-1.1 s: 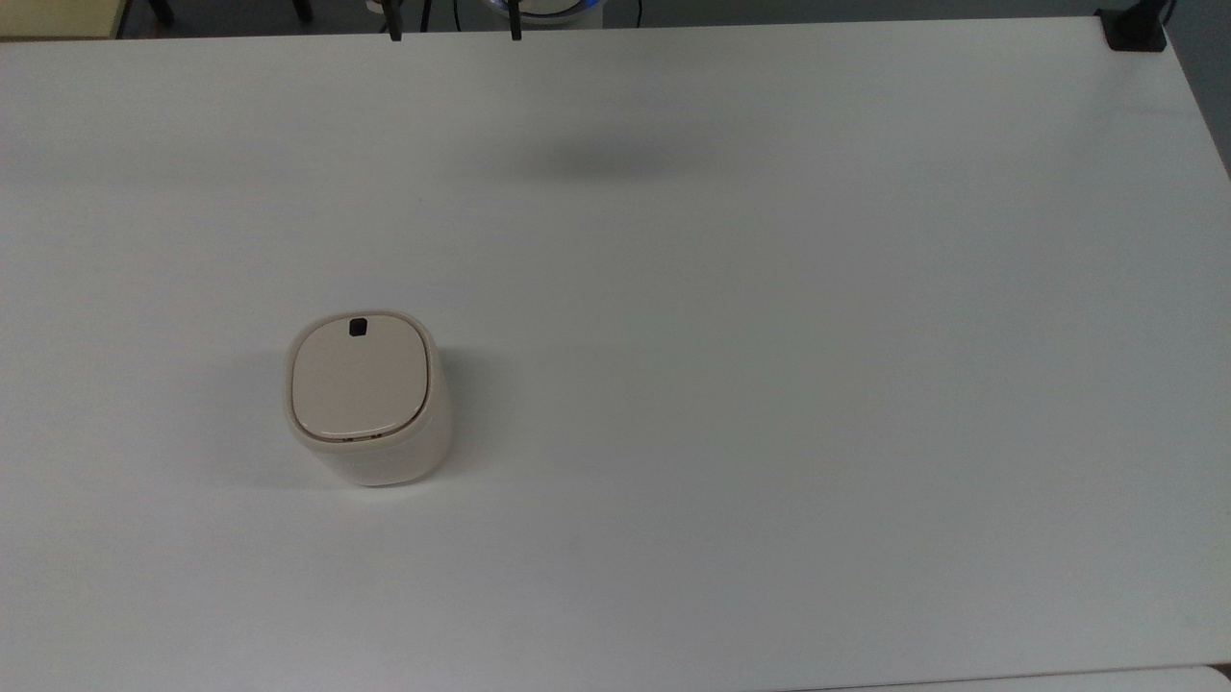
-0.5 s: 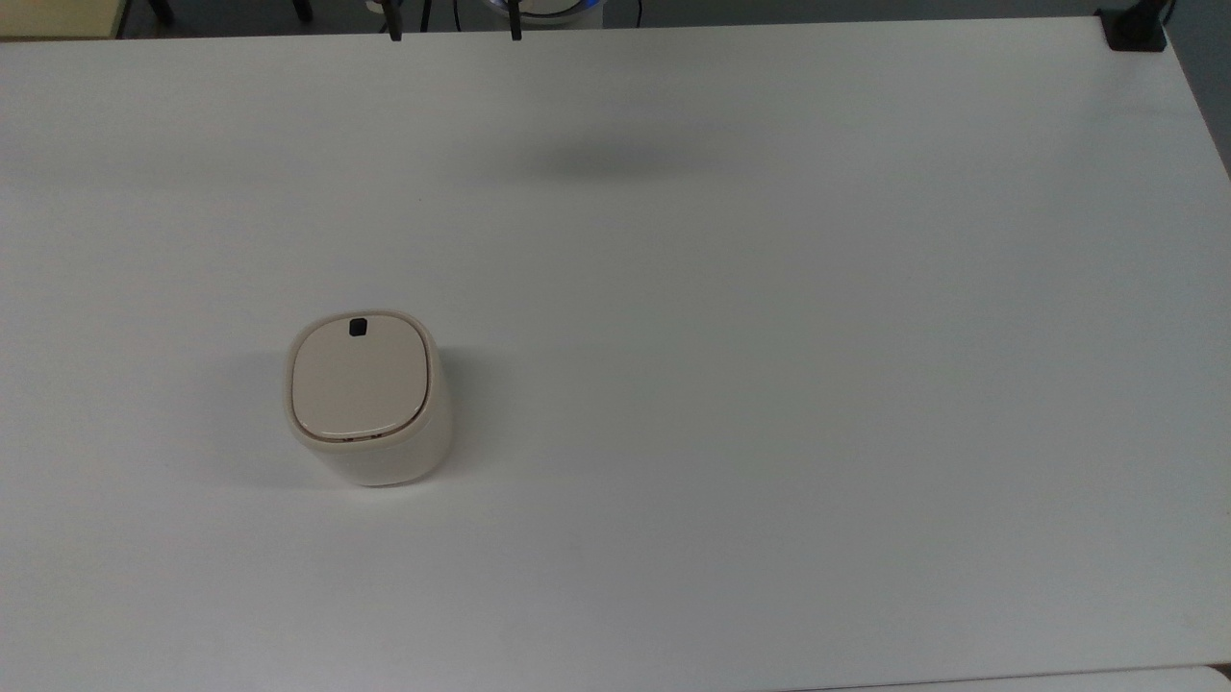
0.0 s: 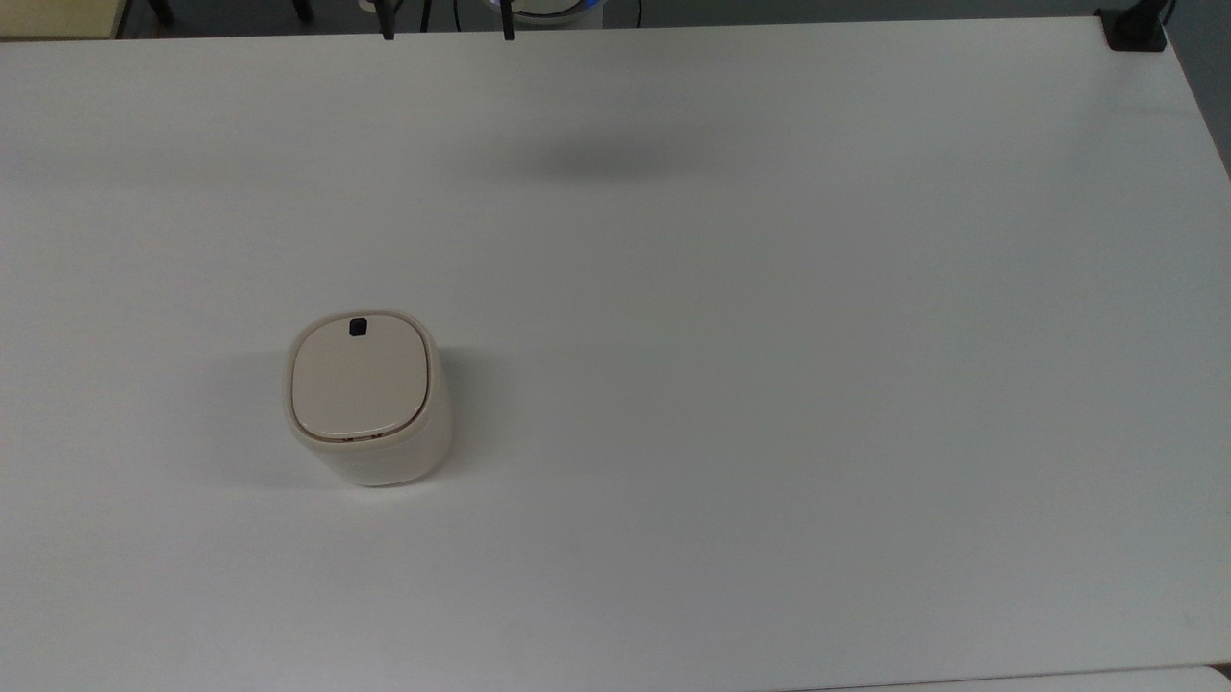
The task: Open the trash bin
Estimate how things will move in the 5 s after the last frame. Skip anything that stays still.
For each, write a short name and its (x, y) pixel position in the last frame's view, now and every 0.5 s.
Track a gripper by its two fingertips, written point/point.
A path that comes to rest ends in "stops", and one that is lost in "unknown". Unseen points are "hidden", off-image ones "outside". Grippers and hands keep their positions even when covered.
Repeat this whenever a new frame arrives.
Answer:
gripper: (395, 38)/(503, 38) (373, 57)/(474, 60) (369, 152)/(423, 162) (372, 268)/(373, 269) (362, 327)/(363, 328) (361, 342)/(362, 342) (353, 343)/(354, 344) (354, 342)/(355, 342) (330, 304)/(331, 304) (357, 227)/(358, 228) (394, 141)/(422, 154)

